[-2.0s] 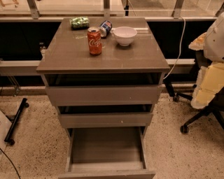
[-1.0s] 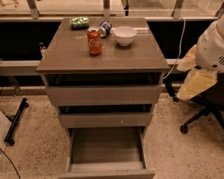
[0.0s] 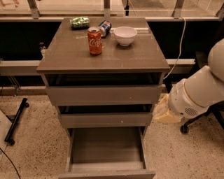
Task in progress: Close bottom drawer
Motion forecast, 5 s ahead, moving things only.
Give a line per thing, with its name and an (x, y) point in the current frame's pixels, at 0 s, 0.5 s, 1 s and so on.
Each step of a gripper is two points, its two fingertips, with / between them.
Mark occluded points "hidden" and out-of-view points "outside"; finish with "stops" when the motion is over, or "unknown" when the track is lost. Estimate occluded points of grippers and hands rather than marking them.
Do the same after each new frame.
robot gripper with yellow fingers: (153, 113)/(155, 119) (151, 115)/(152, 121) (147, 122)/(148, 128) (143, 135)/(145, 140) (143, 140)/(144, 146) (143, 144)/(144, 150) (140, 151)/(141, 154) (138, 155)/(138, 158) (135, 158)/(135, 162) (134, 158)/(134, 161) (132, 160)/(133, 163)

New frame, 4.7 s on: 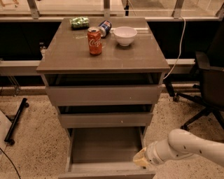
robot gripper with yellow fingers: (133, 158)/(134, 162) (131, 161)/(132, 164) (131, 163)/(132, 167) (133, 165)/(134, 169) (134, 167)/(135, 172) (135, 168)/(136, 172) (134, 170)/(135, 174) (133, 172)/(134, 176) (132, 175)/(133, 178) stops

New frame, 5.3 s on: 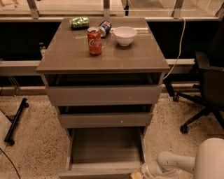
gray bottom drawer: (107, 153) (107, 153) (107, 153) (107, 151) (107, 145) (107, 145) (107, 144) (107, 142) (107, 142) (107, 138) (107, 136)
robot gripper with yellow fingers: (131, 174)/(132, 178) (131, 174)/(132, 178) (131, 174)/(132, 178) (133, 171)/(130, 178) (137, 166)/(130, 178) (131, 164)/(128, 172) (125, 163)/(126, 165) (123, 158)/(124, 161) (123, 158)/(124, 161) (122, 153)/(122, 156) (121, 149)/(122, 152)

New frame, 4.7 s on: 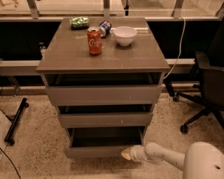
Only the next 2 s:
gray bottom drawer: (107, 138) (107, 135) (107, 133) (107, 131) (107, 130)
robot gripper with yellow fingers: (121, 152)/(122, 155) (121, 148)/(121, 150) (120, 145)/(121, 148) (121, 143)/(120, 149) (124, 139)/(115, 155)

